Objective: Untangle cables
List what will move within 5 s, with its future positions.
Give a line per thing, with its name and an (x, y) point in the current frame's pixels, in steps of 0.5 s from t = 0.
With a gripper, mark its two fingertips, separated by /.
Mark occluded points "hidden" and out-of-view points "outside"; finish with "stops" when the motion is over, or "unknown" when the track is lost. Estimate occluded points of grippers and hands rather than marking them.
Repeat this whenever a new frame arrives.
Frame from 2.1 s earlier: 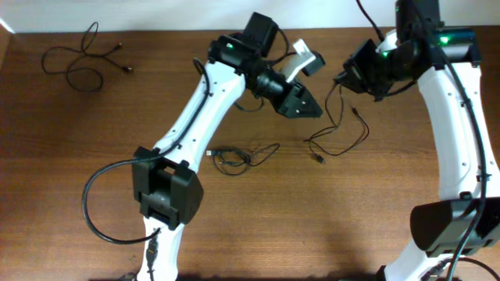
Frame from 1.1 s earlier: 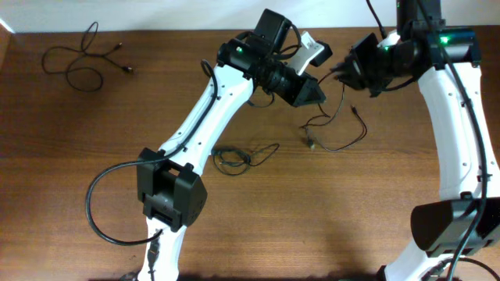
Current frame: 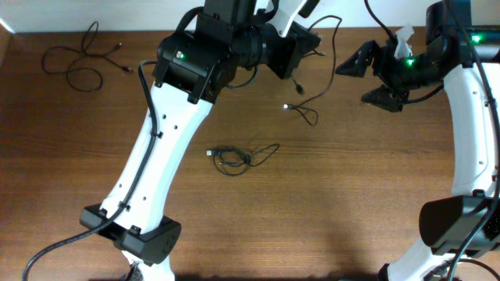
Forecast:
thin black cable: (314, 78) (308, 70) (308, 66) (307, 70) (306, 70) (294, 70) (311, 67) (325, 82) (295, 105) (287, 125) (285, 127)
robot's left gripper: (316, 41)/(316, 41) (316, 35)/(316, 35) (321, 23)/(321, 23) (320, 12)/(320, 12) (319, 13)/(319, 13) (259, 37)/(262, 37) (231, 44)/(266, 52) (259, 38)/(289, 59) (284, 38)/(302, 78) (292, 36)/(306, 75) (296, 48)/(303, 73)
robot's right gripper: (336, 71)/(359, 96) (324, 72)/(345, 89) (318, 67)/(337, 79) (321, 59)/(334, 67) (314, 62)/(315, 63) (323, 73)/(323, 73) (341, 47)/(341, 47) (338, 47)/(338, 47) (329, 70)/(329, 70) (308, 84)/(308, 84) (306, 87)/(306, 87)

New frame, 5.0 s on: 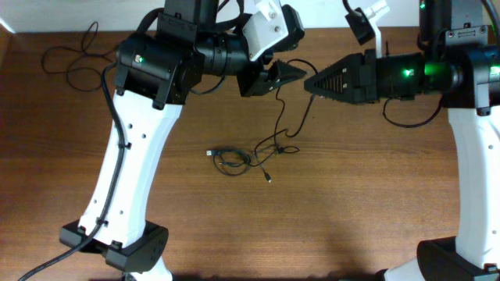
thin black cable: (285, 127) (282, 131) (283, 130) (285, 128) (287, 126) (290, 119) (294, 112) (284, 115) (274, 118) (273, 105) (277, 83)
robot's left gripper: (296, 48)/(303, 73) (300, 60)/(302, 67) (301, 61)/(302, 67) (299, 41)/(308, 71) (284, 27)/(302, 43) (270, 47)/(294, 39) (274, 75)/(292, 52) (279, 69)/(292, 41) (280, 60)/(285, 47) (282, 57)/(285, 51) (287, 38)/(287, 38)
robot's right gripper: (306, 87)/(306, 87) (295, 94)/(295, 94) (297, 93)/(297, 93) (300, 93)/(300, 93) (300, 92)/(300, 92) (313, 87)/(313, 87) (311, 81)/(311, 81) (286, 86)/(286, 86) (278, 88)/(278, 88) (280, 87)/(280, 87) (282, 88)/(306, 75)

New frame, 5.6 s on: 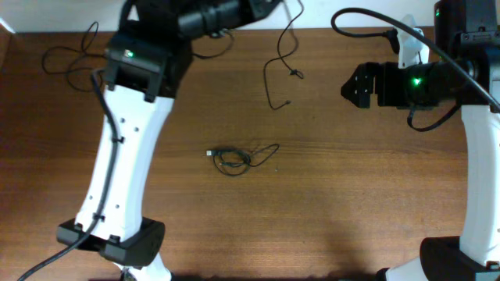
thin black cable: (283, 56) (230, 65) (198, 68) (180, 86) (154, 94) (118, 101) (87, 110) (75, 111) stops
robot's left gripper: outside (160, 6)/(160, 6) (162, 20)/(162, 20) (176, 45)/(176, 45) (113, 52)/(113, 52) (67, 81)/(67, 81) (27, 108)/(27, 108) (19, 101)/(20, 101) outside/(26, 111) (41, 74)/(69, 74) (109, 78)/(124, 77)
robot's right gripper: (343, 92)/(383, 95) (343, 89)/(383, 91) (342, 89)/(382, 91) (337, 88)/(375, 92) (339, 91)/(378, 95) (339, 91)/(378, 95) (339, 91)/(378, 95) (339, 91)/(378, 95) (339, 91)/(378, 95) (339, 90)/(378, 94) (332, 92)/(370, 96)

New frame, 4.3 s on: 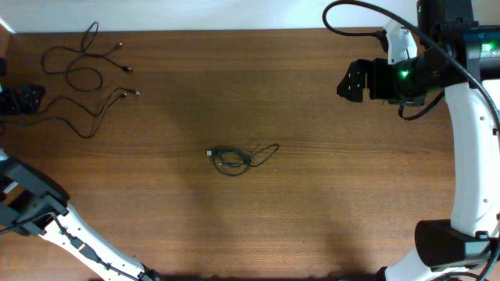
thin black cable: (75, 114) (75, 114) (75, 114) (75, 114) (75, 116) (79, 117) (83, 117) (86, 117) (86, 117) (84, 117) (78, 116)
robot's left gripper: (14, 88)/(46, 87) (89, 68)/(113, 66) (106, 88)/(108, 88) (116, 103)/(116, 103) (121, 111)/(121, 111) (113, 95)/(113, 95) (59, 103)/(59, 103) (44, 133)/(44, 133) (44, 134)/(44, 134) (40, 140)/(40, 140) (33, 133)/(33, 133)
robot's right gripper: (339, 91)/(378, 95) (334, 91)/(373, 96) (332, 92)/(370, 96) stops

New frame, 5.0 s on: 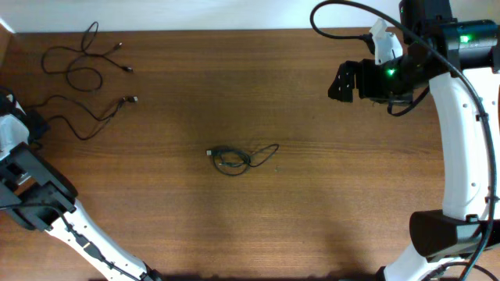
knotted black USB cable: (240, 159) (240, 159) (240, 159) (240, 159) (240, 159) (240, 159) (247, 152) (265, 138) (273, 124) (270, 119) (266, 124)
robot's left gripper: (33, 133)/(33, 133) (22, 94)/(41, 78) (162, 83)/(184, 71) (179, 98)/(210, 92) (179, 110)/(210, 102) (187, 111)/(219, 104) (192, 115)/(221, 109) (240, 131)/(259, 133) (249, 126)/(265, 128) (248, 124)/(259, 126) (229, 126)/(241, 126)
robot's right gripper: (330, 94)/(368, 97) (329, 94)/(366, 98) (312, 101)/(349, 103) (292, 114)/(326, 116) (265, 143)/(295, 149) (264, 151)/(281, 156) (265, 148)/(265, 148) (282, 112)/(282, 112) (274, 110)/(274, 110) (290, 96)/(290, 96) (331, 126)/(331, 126)

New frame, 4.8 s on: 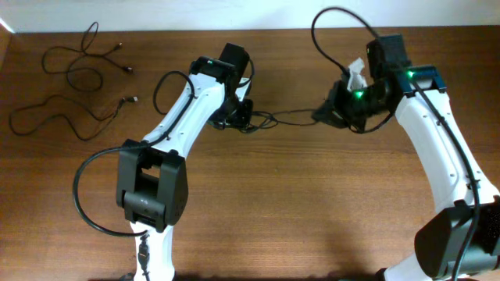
knotted black USB cable: (268, 120) (262, 129) (259, 133) (259, 133) (259, 133) (259, 133) (275, 124) (294, 112) (287, 105) (295, 109) (302, 113)
robot's left gripper: (231, 126)/(242, 127) (206, 121)/(217, 121) (219, 118)/(236, 116) (235, 119)/(247, 117) (229, 114)/(244, 112) (237, 121)/(238, 120) (261, 101)/(261, 101) (277, 97)/(277, 97) (269, 92)/(269, 92) (279, 99)/(279, 99) (284, 97)/(284, 97)
robot's right gripper: (317, 117)/(317, 117) (355, 129)/(355, 129) (327, 119)/(351, 134) (307, 121)/(334, 134) (303, 123)/(331, 136) (303, 122)/(332, 136) (299, 124)/(328, 136) (302, 123)/(328, 132) (311, 124)/(340, 135) (288, 112)/(318, 121) (296, 120)/(325, 127)

